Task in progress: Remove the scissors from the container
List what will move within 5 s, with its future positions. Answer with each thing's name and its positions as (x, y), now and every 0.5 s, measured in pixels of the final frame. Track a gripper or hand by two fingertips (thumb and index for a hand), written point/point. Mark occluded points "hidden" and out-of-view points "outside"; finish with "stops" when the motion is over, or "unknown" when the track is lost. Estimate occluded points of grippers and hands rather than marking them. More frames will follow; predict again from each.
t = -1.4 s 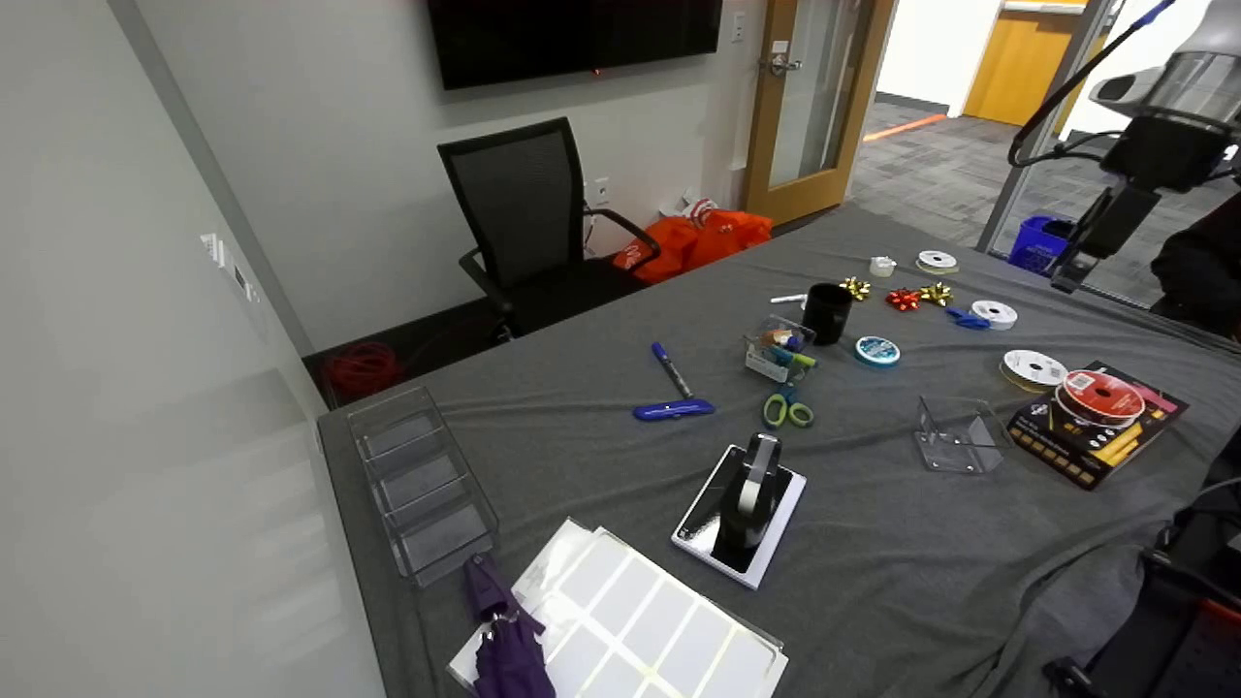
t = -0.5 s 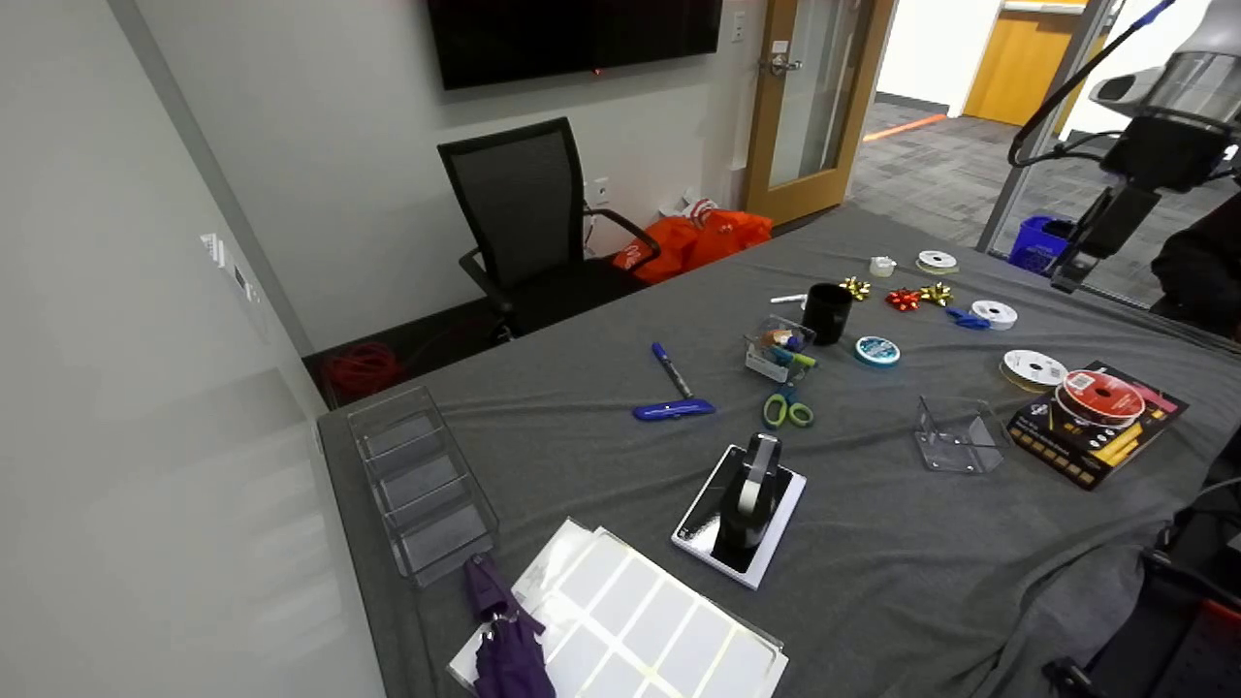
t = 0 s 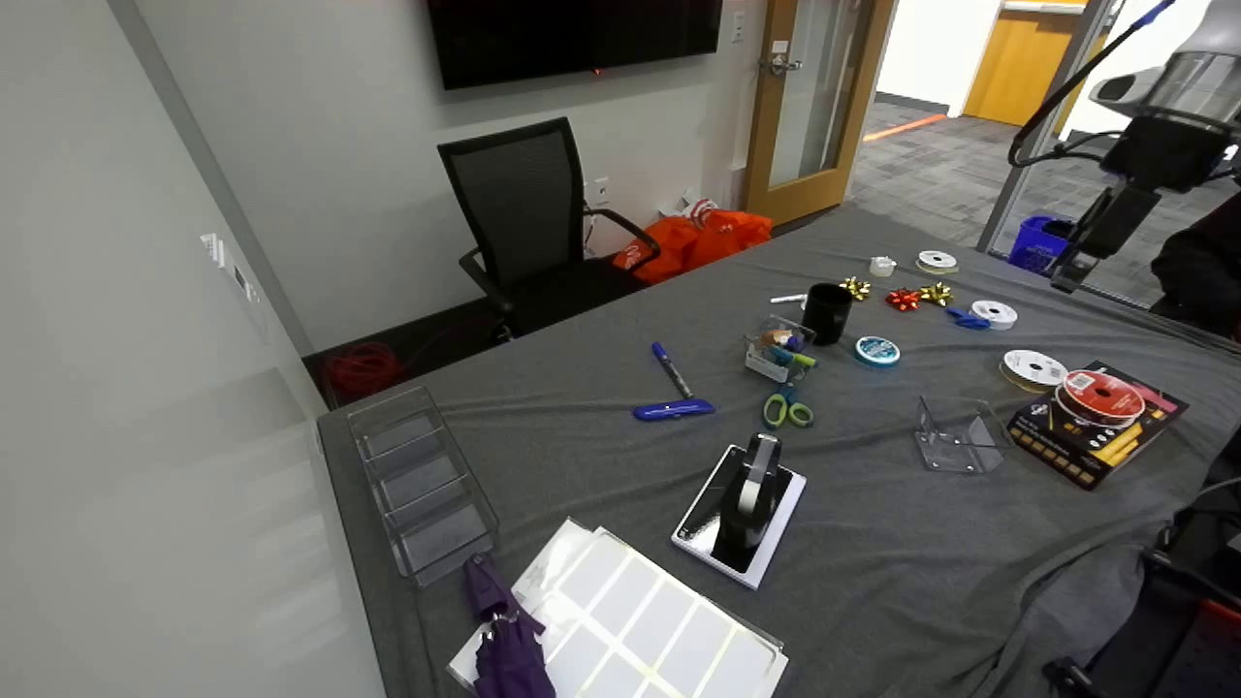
operator's hand: outside outside outside outside outside outside (1227, 260)/(1216, 280) (1231, 253)/(1224, 270) (1233, 244)/(1228, 263) (1211, 244)/(1202, 271) (1173, 270)/(1160, 294)
gripper: (1056, 274)/(1062, 286) (1056, 274)/(1062, 286) (1056, 274)/(1062, 286) (1056, 274)/(1062, 286) (1056, 274)/(1062, 286) (1056, 274)/(1062, 286) (1056, 274)/(1062, 286) (1056, 274)/(1062, 286) (1033, 275)/(1035, 287) (1026, 273)/(1027, 286) (946, 273)/(932, 295)

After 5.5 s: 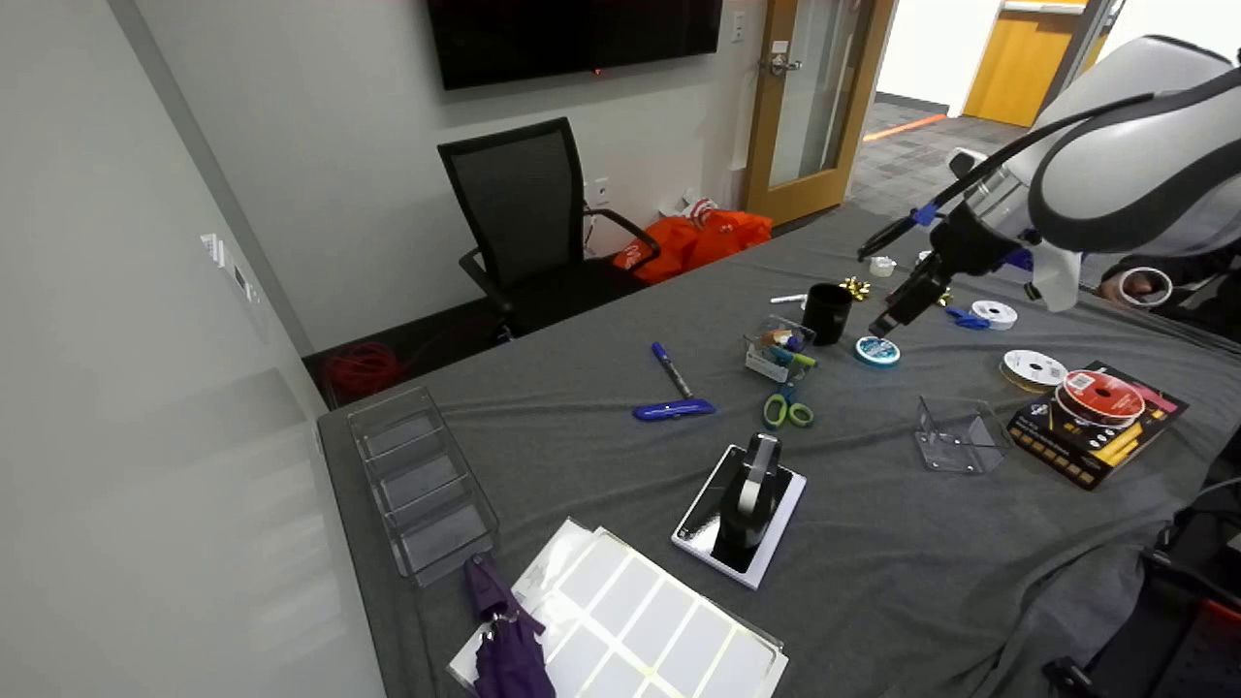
gripper: (896, 299)/(878, 329) (852, 313)/(833, 346) (828, 321)/(807, 354) (827, 336)/(799, 365) (825, 340)/(793, 366) (817, 341)/(791, 372) (810, 340)/(789, 374) (809, 333)/(788, 366) (797, 331)/(785, 348) (792, 339)/(789, 343) (790, 343)/(787, 347)

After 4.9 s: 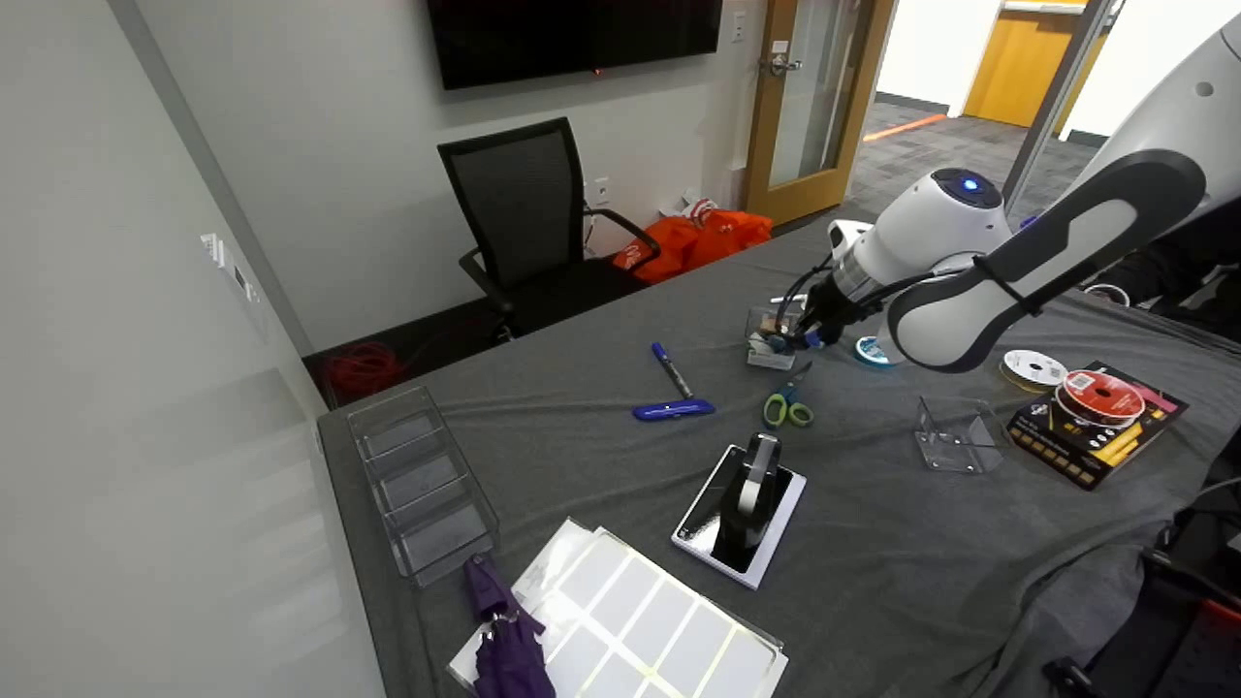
operator's hand: outside (1113, 269)/(1094, 289) (1104, 275)/(1089, 291) (1094, 281)/(1084, 293) (1078, 281)/(1074, 289) (1073, 285)/(1069, 291) outside outside outside outside (1086, 285)/(1078, 291)
gripper: (791, 342)/(788, 346) (772, 335)/(769, 338) (772, 308)/(766, 311) (813, 296)/(788, 304) (845, 310)/(798, 314) (828, 327)/(775, 323) (817, 334)/(765, 327) (797, 327)/(747, 317) stops

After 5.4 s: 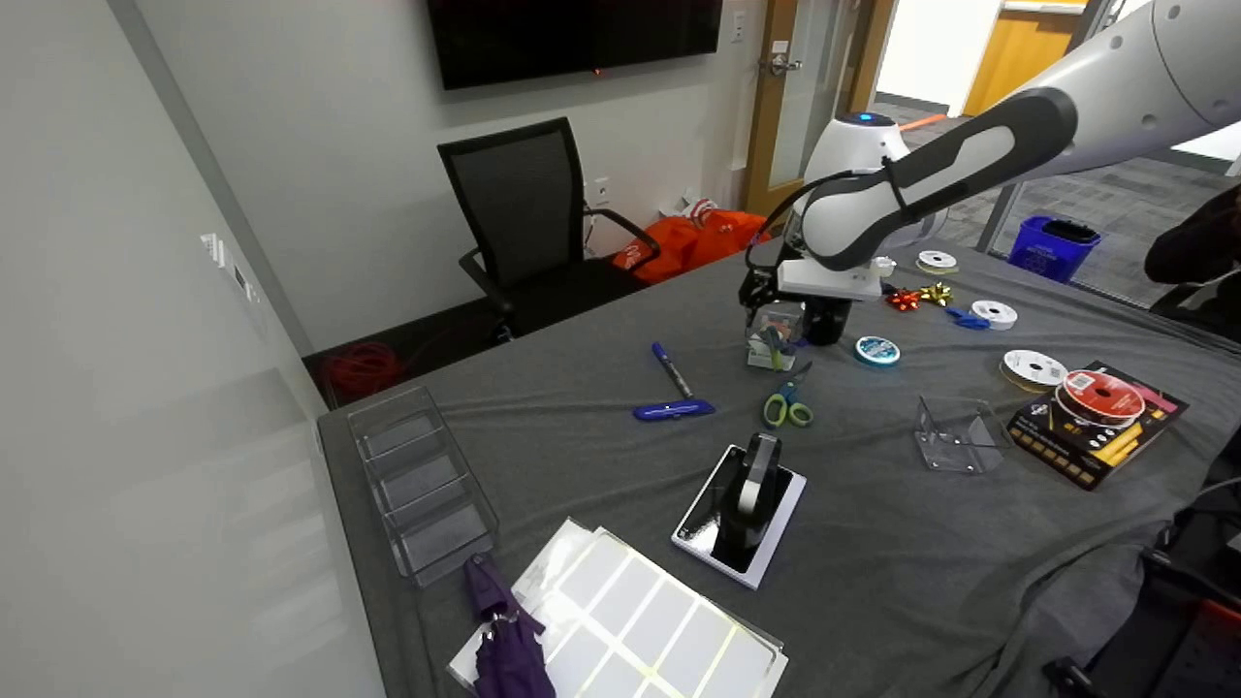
green and blue scissors: (774, 343) (774, 343) (775, 345) (777, 346) (778, 347) (774, 347) (769, 343) (768, 332) (770, 317) (792, 306) (846, 317)
operator's hand: outside (1233, 202)/(1231, 223) (1231, 207)/(1228, 234) (1229, 213)/(1225, 245) (1227, 214)/(1223, 248) (1225, 212)/(1222, 245) (1225, 209)/(1222, 242) outside outside outside outside
gripper: (801, 327)/(751, 322) (789, 336)/(739, 331) (792, 335)/(742, 332) (798, 339)/(747, 337) (798, 354)/(747, 354) (785, 360)/(757, 359) (773, 359)/(765, 359) (770, 351)/(762, 351) (774, 325)/(766, 325) (814, 305)/(806, 305) (919, 306)/(911, 308)

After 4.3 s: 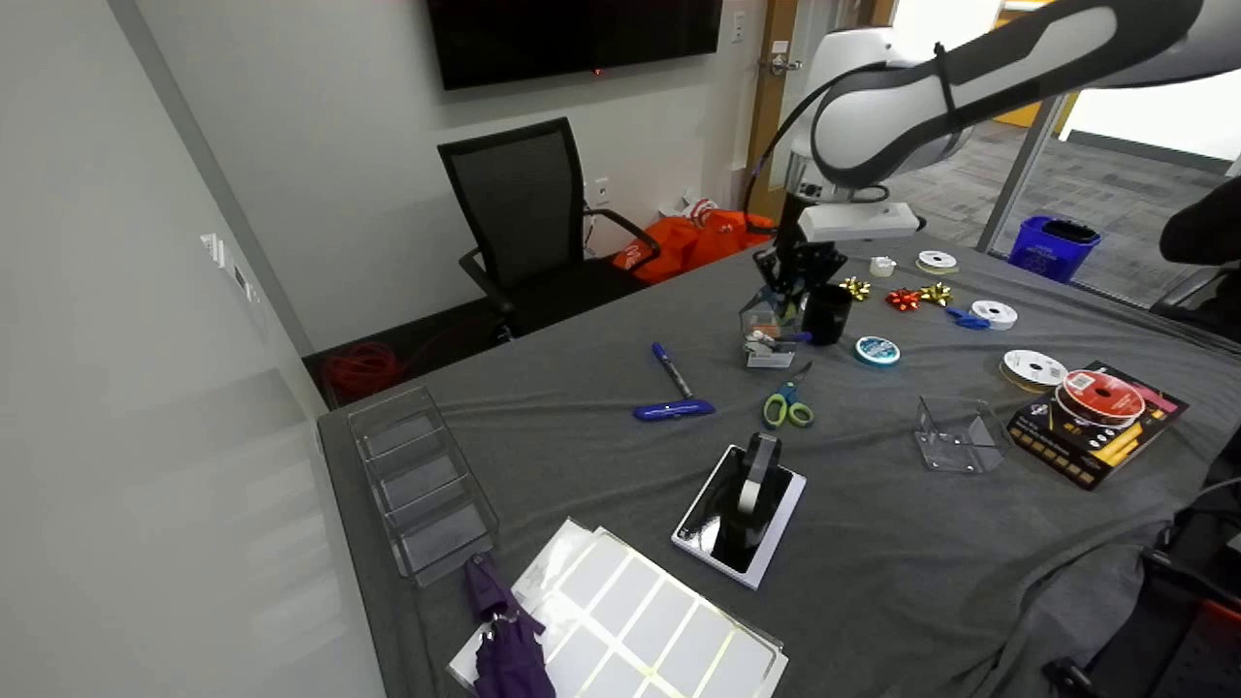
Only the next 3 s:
green and blue scissors: (774, 302) (828, 313) (883, 324) (886, 359) (890, 395) stops
gripper: (790, 310)/(782, 311) (890, 305)/(883, 307) (912, 318)/(904, 322) (899, 361)/(893, 366) (898, 375)/(878, 391) (887, 365)/(846, 395) (856, 353)/(807, 371)

